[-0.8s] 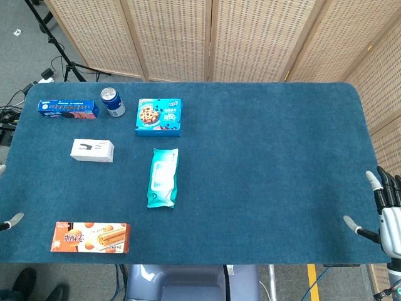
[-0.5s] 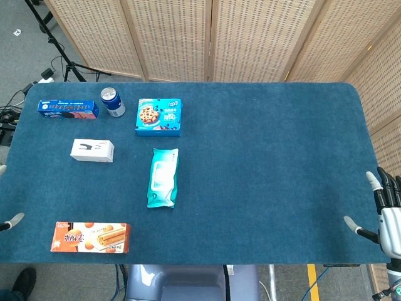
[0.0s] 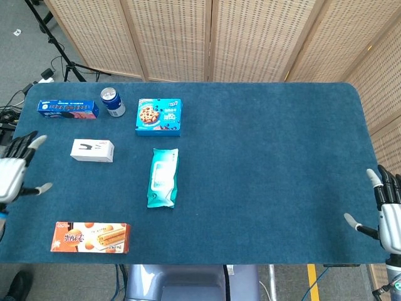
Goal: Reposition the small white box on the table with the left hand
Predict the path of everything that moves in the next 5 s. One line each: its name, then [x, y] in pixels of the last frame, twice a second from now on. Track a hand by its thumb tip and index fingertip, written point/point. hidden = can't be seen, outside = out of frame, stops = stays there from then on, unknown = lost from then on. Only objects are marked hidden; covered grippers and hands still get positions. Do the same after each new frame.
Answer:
small white box: [92, 150] [92, 150] [92, 150] [93, 153] [104, 164] [112, 177] [114, 187] stops
left robot hand: [51, 184]/[46, 136] [85, 162]/[92, 122] [96, 164]/[104, 134] [97, 164]/[101, 141] [107, 176]/[108, 150] [114, 187]/[113, 161] [116, 198]/[115, 166] [111, 208]/[109, 163] [107, 211]/[108, 164] [105, 209]/[111, 162] [107, 203]/[118, 161]

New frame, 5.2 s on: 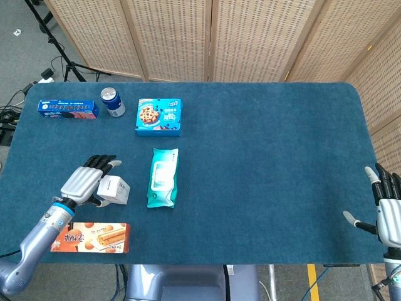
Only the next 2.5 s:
small white box: [113, 189] [110, 188] [117, 183] [114, 180] [118, 184] [117, 185]
left robot hand: [109, 202]/[121, 162] [107, 198]/[113, 174] [109, 192]/[113, 168] [101, 187]/[103, 164] [104, 191]/[110, 166] [97, 196]/[99, 160]

